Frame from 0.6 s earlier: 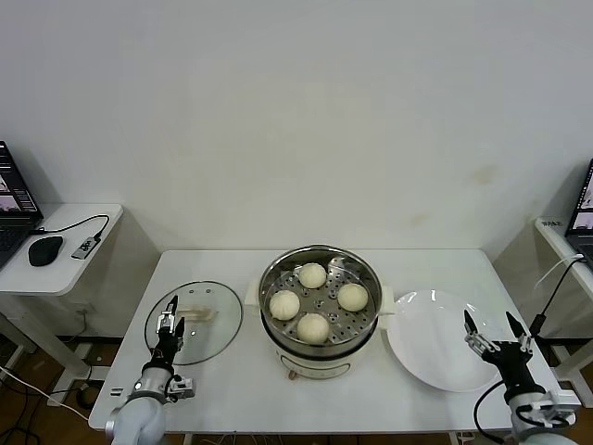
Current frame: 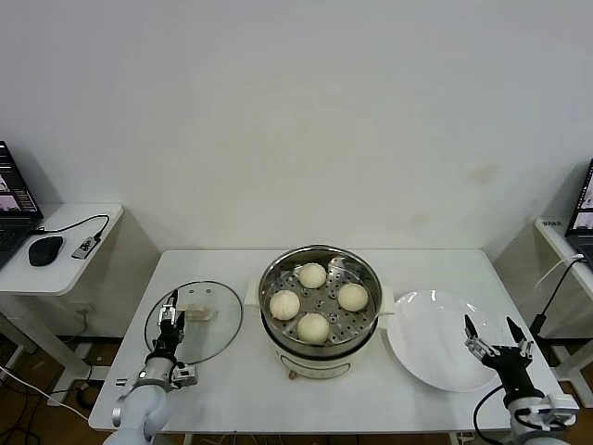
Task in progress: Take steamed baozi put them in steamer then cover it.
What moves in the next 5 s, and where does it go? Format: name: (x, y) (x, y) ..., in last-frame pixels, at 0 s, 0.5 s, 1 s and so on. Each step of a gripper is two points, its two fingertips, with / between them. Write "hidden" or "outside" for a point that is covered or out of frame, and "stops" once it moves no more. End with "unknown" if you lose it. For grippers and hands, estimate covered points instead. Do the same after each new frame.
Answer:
glass lid with cream handle: (194, 323) (194, 323) (194, 323) (192, 322) (189, 320) (183, 317) (166, 304) (186, 286) (247, 271) (302, 269) (325, 285)
robot's left gripper: (178, 293)/(185, 314) (179, 285)/(186, 307) (181, 280)/(189, 301) (179, 286)/(186, 301) (182, 295)/(184, 298) (176, 293)/(177, 295) (148, 275)/(149, 277) (159, 258)/(161, 260) (222, 239)/(223, 242) (287, 234)/(288, 237) (316, 248)/(317, 251)
robot's right gripper: (512, 322)/(473, 318) (513, 325)/(473, 321) (514, 327)/(475, 323) (518, 329)/(478, 325) (520, 331)/(480, 327) (514, 324)/(474, 320) (508, 324)/(468, 321) (497, 327)/(456, 325) (495, 331)/(454, 329) (495, 335)/(455, 332) (498, 338)/(457, 334)

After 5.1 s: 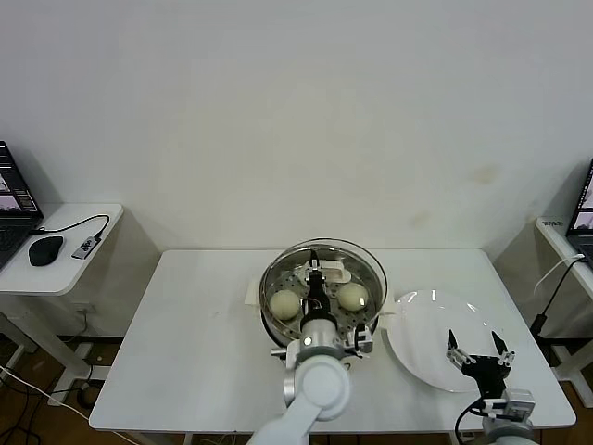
robot's left gripper: (317, 252)/(317, 255) (319, 260)/(319, 262) (317, 261)/(317, 264) (315, 262)/(315, 264) (316, 263)/(316, 266) (322, 258)/(324, 277) (314, 257)/(321, 286) (231, 248)/(260, 273) (193, 296)/(232, 309) (179, 336)/(219, 342) (174, 345)/(214, 349)
robot's right gripper: (498, 337)/(457, 334) (498, 339)/(457, 335) (496, 339)/(456, 336) (496, 339)/(455, 336) (495, 340)/(455, 336) (495, 340)/(455, 336) (495, 339)/(454, 336) (493, 338)/(453, 336) (477, 345)/(439, 346) (462, 343)/(425, 347) (459, 344)/(422, 348)

